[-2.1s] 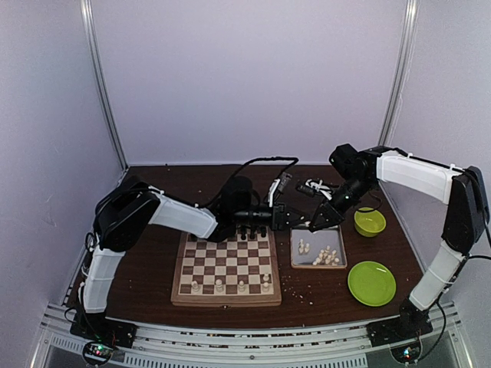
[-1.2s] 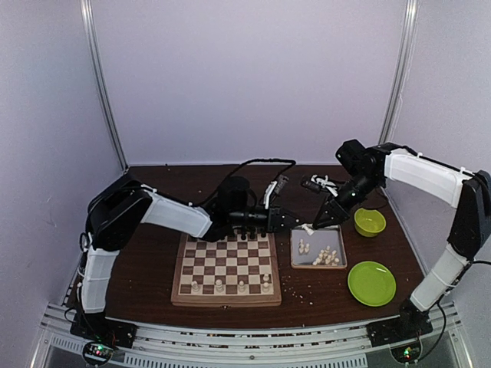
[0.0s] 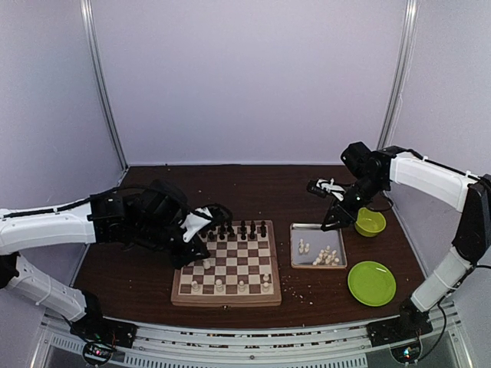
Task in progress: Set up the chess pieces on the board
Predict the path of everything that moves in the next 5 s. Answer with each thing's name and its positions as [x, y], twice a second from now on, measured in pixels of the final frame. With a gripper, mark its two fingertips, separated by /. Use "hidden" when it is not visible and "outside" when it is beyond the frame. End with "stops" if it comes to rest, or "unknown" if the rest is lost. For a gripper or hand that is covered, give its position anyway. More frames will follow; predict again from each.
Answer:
white chess king: [206, 263] [226, 279] [232, 281] [233, 284] stops
robot's left gripper: [206, 251]/[208, 254] [228, 268]/[230, 272] [236, 271]/[237, 275] [236, 274]/[238, 278] [234, 277]/[236, 281] [235, 276]/[237, 280] [233, 272]/[237, 282] [233, 239]/[239, 254] [220, 159]/[231, 171] [221, 178]/[231, 191] [221, 176]/[231, 189]
robot's right gripper: [323, 229]/[325, 223] [323, 229]/[326, 223] [323, 230]/[326, 224] [323, 231]/[325, 225] [323, 231]/[325, 226] [323, 232]/[325, 226] [323, 233]/[325, 227] [323, 232]/[326, 226] [333, 236]/[337, 228] [329, 248]/[332, 241] [327, 251]/[329, 245]

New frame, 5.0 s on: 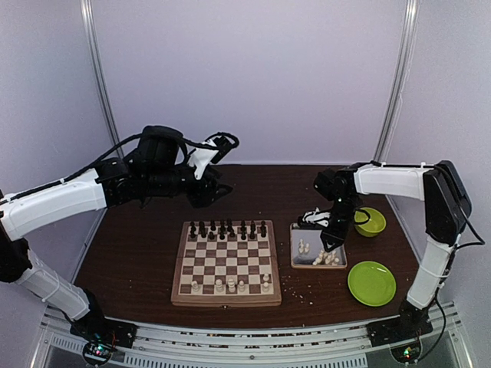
white chess knight: [327, 251] [327, 251] [312, 236] [296, 221] [257, 246] [217, 273] [232, 285] [252, 285] [253, 286] [252, 287] [244, 286]
robot's left gripper: [221, 176]/[231, 189] [221, 176]/[231, 189] [220, 176]/[231, 189] [189, 148]/[203, 161] [164, 136]/[179, 147] [159, 132]/[175, 142] stops
robot's right gripper: [327, 251]/[329, 245] [326, 246]/[327, 244] [325, 230]/[326, 228] [298, 217]/[298, 214] [255, 261]/[254, 258] [209, 267]/[208, 263] [233, 283]/[232, 279] [253, 282]/[252, 278] [254, 283]/[253, 279] [251, 282]/[250, 278] [222, 269]/[221, 266]

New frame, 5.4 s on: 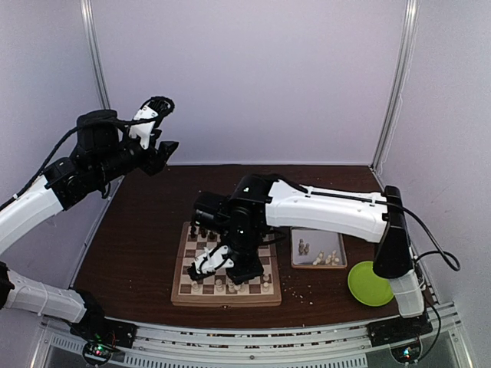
white chess knight: [237, 286] [224, 282] [210, 278] hidden hidden hidden hidden [207, 288] stops
robot's left gripper: [160, 133]/[177, 144] [160, 133]/[177, 144] [160, 133]/[177, 144] [160, 133]/[176, 144] [160, 133]/[176, 144] [161, 133]/[177, 144] [162, 133]/[178, 144] [165, 137]/[181, 148] [183, 156]/[196, 168] stops
robot's right gripper: [237, 283]/[236, 280] [245, 290]/[244, 287] [214, 268]/[213, 264] [203, 282]/[203, 279] [206, 287]/[205, 284] [207, 288]/[206, 283] [208, 290]/[205, 278] [252, 252]/[250, 237] [326, 247]/[328, 239] [332, 251]/[335, 244] [334, 255]/[335, 251]

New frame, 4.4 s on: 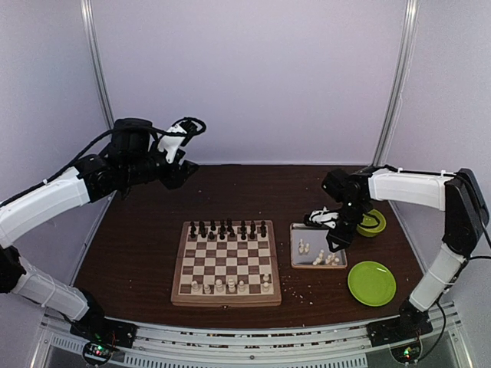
white chess knight: [334, 255] [334, 255] [334, 251] [332, 247] [328, 248] [321, 248] [295, 257] [263, 277] [254, 286] stops
robot's right gripper: [332, 251]/[335, 243] [333, 255]/[335, 250] [336, 250]/[338, 247] [332, 239]/[334, 236] [332, 245]/[334, 242] [326, 251]/[328, 249] [295, 254]/[295, 250] [261, 278]/[260, 273] [256, 284]/[255, 280] stops

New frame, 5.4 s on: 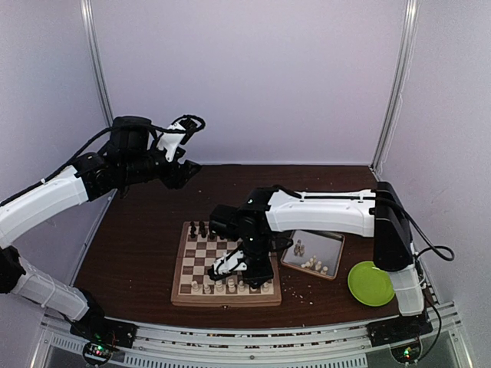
white chess pawn: [302, 250] [302, 250] [302, 250] [302, 251] [302, 252] [301, 251] [296, 250] [283, 259] [270, 269] [257, 278] [257, 278]
robot's right gripper: [255, 288]/[254, 280] [277, 261]/[276, 252] [306, 238]/[308, 232] [303, 246]/[304, 240] [303, 249]/[304, 247] [307, 247]/[307, 246] [296, 246]/[296, 244] [262, 253]/[262, 250] [256, 270]/[255, 268] [258, 277]/[258, 275] [258, 279]/[257, 276]

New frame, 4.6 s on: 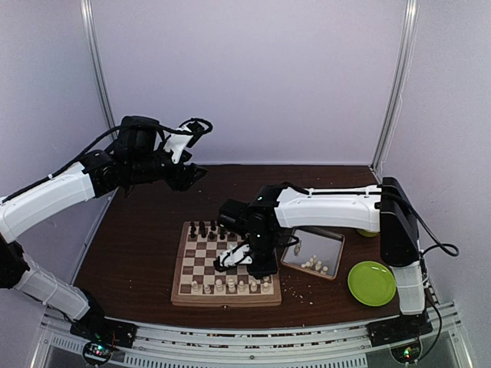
white chess pawn: [297, 249] [297, 249] [297, 249] [297, 249] [297, 249] [297, 250] [296, 251] [292, 256] [290, 258] [281, 253] [264, 257]
robot's right gripper: [258, 277]/[258, 275] [258, 280]/[257, 276] [257, 281]/[256, 275] [270, 261]/[269, 254] [304, 241]/[306, 235] [296, 243]/[298, 239] [296, 248]/[297, 246] [294, 252]/[295, 250] [291, 254]/[292, 252] [289, 244]/[289, 243] [261, 256]/[262, 254]

